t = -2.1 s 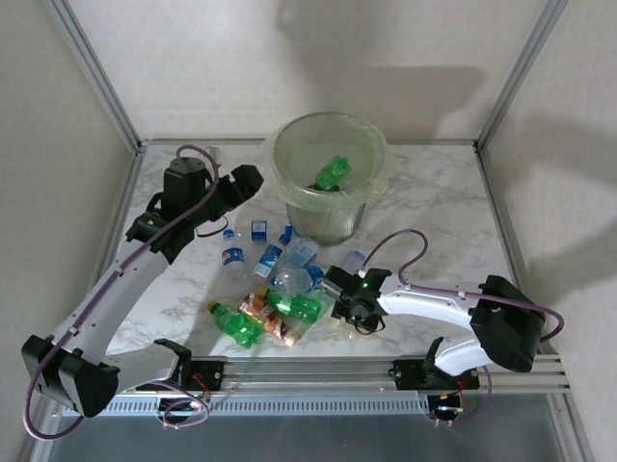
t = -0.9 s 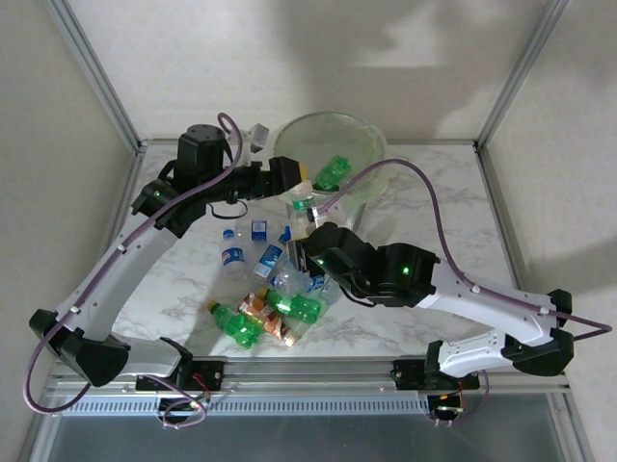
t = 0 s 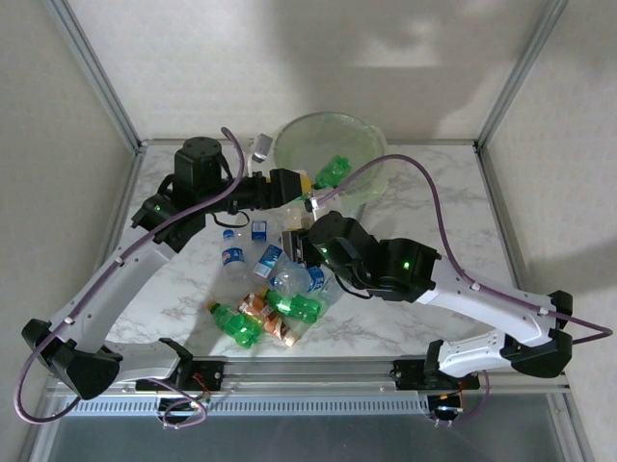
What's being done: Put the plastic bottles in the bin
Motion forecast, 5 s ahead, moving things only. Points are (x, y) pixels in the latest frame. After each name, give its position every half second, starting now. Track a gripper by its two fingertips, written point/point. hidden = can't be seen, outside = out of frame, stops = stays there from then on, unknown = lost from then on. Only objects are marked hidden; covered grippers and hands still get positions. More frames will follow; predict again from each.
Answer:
clear bottle with green neck and white label: (297, 216) (297, 215) (301, 175) (300, 116) (319, 163) (322, 184) (327, 186) stops
clear unlabelled bottle: (342, 277) (342, 277) (342, 277) (342, 277) (342, 277) (342, 277) (342, 277) (342, 277) (342, 277) (352, 282) (367, 288)
robot's left gripper: (296, 189)/(310, 185) (305, 186)/(312, 184) (283, 126)/(290, 119) (281, 98)/(290, 90) (290, 113)/(310, 102) (272, 107)/(297, 93) (207, 156)/(236, 142) (211, 173)/(240, 158) (211, 178)/(239, 162) (211, 183)/(237, 167) (215, 185)/(240, 169)
robot's right gripper: (288, 233)/(310, 226) (289, 232)/(312, 225) (339, 216)/(381, 219) (380, 225)/(420, 240) (397, 231)/(436, 248) (387, 238)/(425, 255) (362, 258)/(393, 279) (345, 261)/(373, 281) (343, 259)/(370, 280) (341, 262)/(368, 283) (352, 271)/(375, 289)

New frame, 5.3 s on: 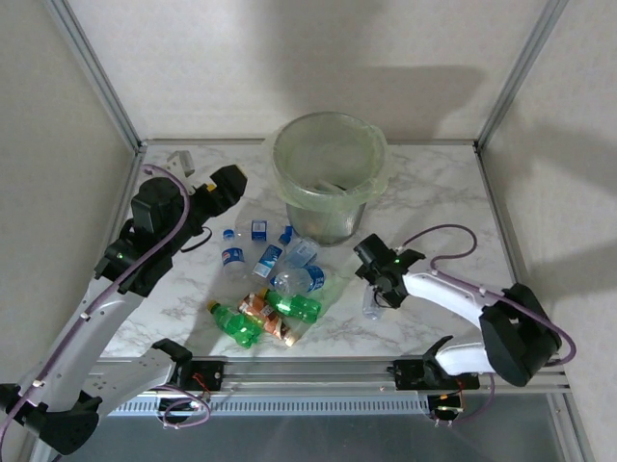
clear unlabelled bottle: (375, 292) (388, 291) (385, 288) (385, 285) (391, 269) (398, 219) (385, 187) (351, 186) (317, 184) (310, 184) (310, 184)
robot's left gripper: (215, 185)/(240, 170) (214, 185)/(239, 169) (209, 185)/(234, 169) (213, 186)/(237, 170) (215, 187)/(239, 170) (222, 182)/(246, 166) (221, 174)/(245, 158) (210, 170)/(237, 152) (206, 166)/(234, 147) (195, 185)/(221, 166) (206, 241)/(234, 225)
robot's right gripper: (368, 275)/(390, 294) (383, 266)/(406, 283) (386, 264)/(404, 276) (391, 252)/(408, 265) (398, 243)/(414, 255) (416, 176)/(433, 190) (397, 114)/(415, 127) (346, 96)/(366, 106) (315, 115)/(340, 127) (295, 120)/(324, 128) (283, 202)/(317, 202)

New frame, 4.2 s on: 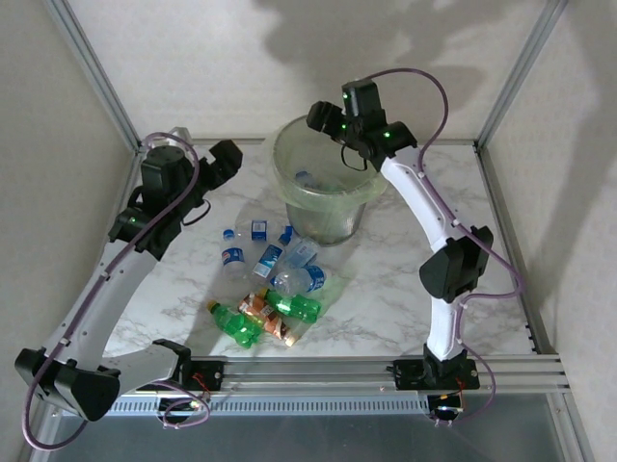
clear bottle with blue cap and dark blue label: (232, 256) (232, 256) (232, 256) (232, 256) (232, 256) (232, 256) (229, 252) (228, 198) (250, 179) (257, 171) (260, 168)
robot's left gripper: (206, 166)/(233, 147) (198, 198)/(223, 179) (208, 244)/(236, 228) (213, 256)/(239, 244) (215, 262)/(240, 251) (219, 263)/(240, 254) (218, 257)/(235, 250) (220, 191)/(233, 177) (253, 179)/(257, 163) (260, 173)/(261, 159) (264, 171)/(264, 156)
robot's right gripper: (315, 117)/(340, 129) (283, 134)/(314, 138) (283, 211)/(317, 211) (283, 212)/(318, 213) (292, 218)/(327, 223) (290, 225)/(325, 229) (287, 224)/(321, 227) (263, 224)/(302, 222) (254, 206)/(292, 206) (253, 195)/(289, 197) (248, 193)/(279, 195)

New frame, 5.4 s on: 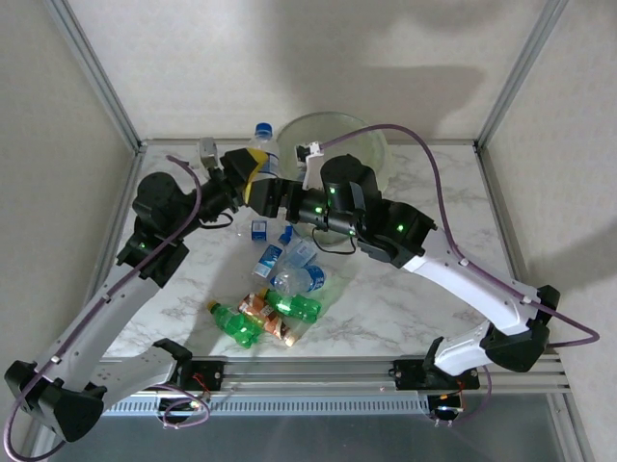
clear bottle with blue cap and dark blue label: (262, 167) (297, 150) (331, 134) (353, 132) (351, 177) stops
robot's left gripper: (269, 171)/(267, 156) (276, 174)/(274, 150) (247, 150)/(252, 126) (226, 152)/(239, 128) (205, 164)/(223, 139) (189, 193)/(208, 167) (192, 245)/(210, 221) (218, 247)/(231, 221) (238, 238)/(252, 213) (244, 241)/(256, 220) (244, 238)/(254, 221)
robot's right gripper: (248, 191)/(272, 194) (258, 188)/(276, 191) (301, 162)/(321, 168) (334, 141)/(356, 148) (339, 154)/(373, 160) (310, 153)/(345, 156) (271, 208)/(305, 200) (276, 209)/(311, 203) (298, 210)/(334, 208) (307, 209)/(343, 208) (333, 211)/(368, 215)

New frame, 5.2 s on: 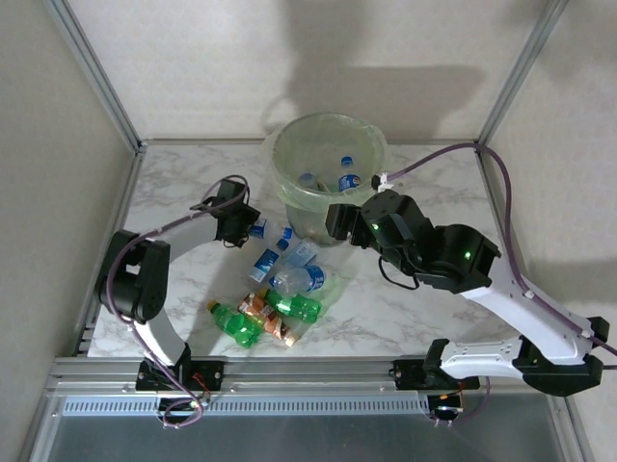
clear bottle with blue and white label: (261, 228) (250, 203) (252, 191) (257, 182) (260, 179) (267, 177) (303, 150) (317, 141) (312, 174) (310, 182) (309, 181)
robot's left gripper: (244, 235)/(253, 218) (236, 209)/(244, 191) (231, 196)/(239, 181) (240, 180)/(245, 166) (244, 174)/(247, 161) (243, 182)/(248, 157) (230, 170)/(239, 146) (220, 179)/(235, 155) (206, 190)/(225, 166) (197, 204)/(218, 180) (202, 243)/(224, 224)
robot's right gripper: (334, 211)/(369, 215) (298, 209)/(333, 210) (271, 199)/(303, 200) (277, 204)/(295, 204) (280, 202)/(291, 202) (286, 202)/(295, 202) (316, 179)/(325, 182) (330, 156)/(339, 160) (309, 158)/(331, 166) (292, 169)/(318, 173) (292, 187)/(319, 188)

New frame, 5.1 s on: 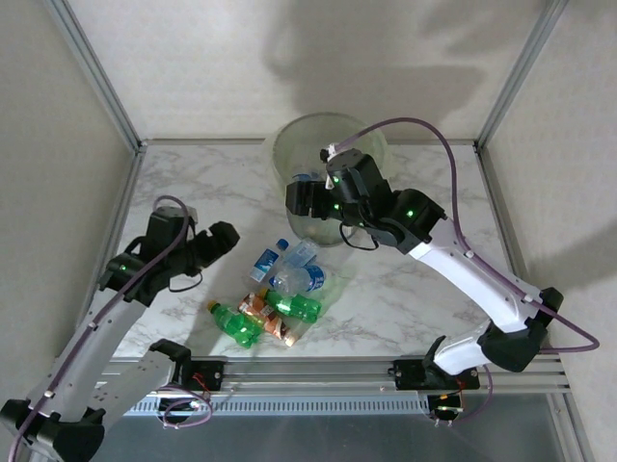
green bottle with yellow cap: (234, 324) (234, 324) (234, 324) (234, 324) (234, 324) (234, 324) (230, 287) (230, 235) (239, 213) (249, 192) (253, 184)
robot's left gripper: (211, 253)/(234, 235) (203, 285)/(225, 265) (199, 311)/(213, 294) (204, 312)/(217, 295) (207, 310)/(220, 295) (208, 312)/(216, 302) (205, 287)/(211, 278) (200, 196)/(205, 186) (228, 157)/(228, 148) (235, 155)/(234, 147) (237, 157)/(235, 149)
robot's right gripper: (291, 193)/(319, 193) (292, 194)/(321, 195) (292, 201)/(320, 202) (298, 198)/(327, 199) (312, 200)/(341, 202) (315, 203)/(342, 205) (311, 196)/(339, 198) (293, 197)/(326, 199) (279, 191)/(307, 194) (253, 199)/(277, 203) (253, 200)/(271, 204)

